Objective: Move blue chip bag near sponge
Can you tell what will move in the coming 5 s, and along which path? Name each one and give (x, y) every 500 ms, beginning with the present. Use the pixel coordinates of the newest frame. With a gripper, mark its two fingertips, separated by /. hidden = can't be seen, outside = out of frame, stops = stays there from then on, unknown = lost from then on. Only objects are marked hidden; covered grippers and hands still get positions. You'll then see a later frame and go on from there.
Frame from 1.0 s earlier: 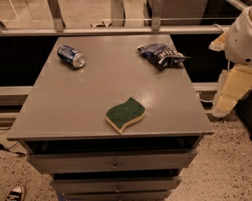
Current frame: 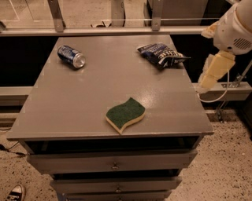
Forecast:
blue chip bag: (162, 55) (162, 55) (162, 55) (162, 55) (161, 52) (159, 49) (158, 50) (156, 51) (152, 53) (151, 66) (149, 78)
robot gripper: (200, 91)/(202, 34) (186, 81)/(186, 44) (172, 72)/(170, 55) (161, 66)/(159, 63) (159, 64)/(158, 60) (159, 59)/(159, 55) (159, 54)/(159, 51) (158, 50)/(159, 47) (157, 48)/(159, 44) (159, 60)/(160, 54) (159, 74)/(159, 68)

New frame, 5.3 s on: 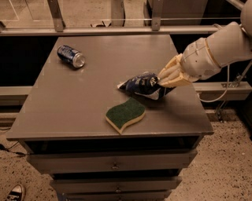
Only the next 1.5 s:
blue chip bag: (147, 86) (148, 88) (148, 91) (149, 92)
robot gripper: (159, 83)/(159, 77) (167, 93)/(162, 69) (175, 103)/(165, 60) (180, 110)/(167, 55)

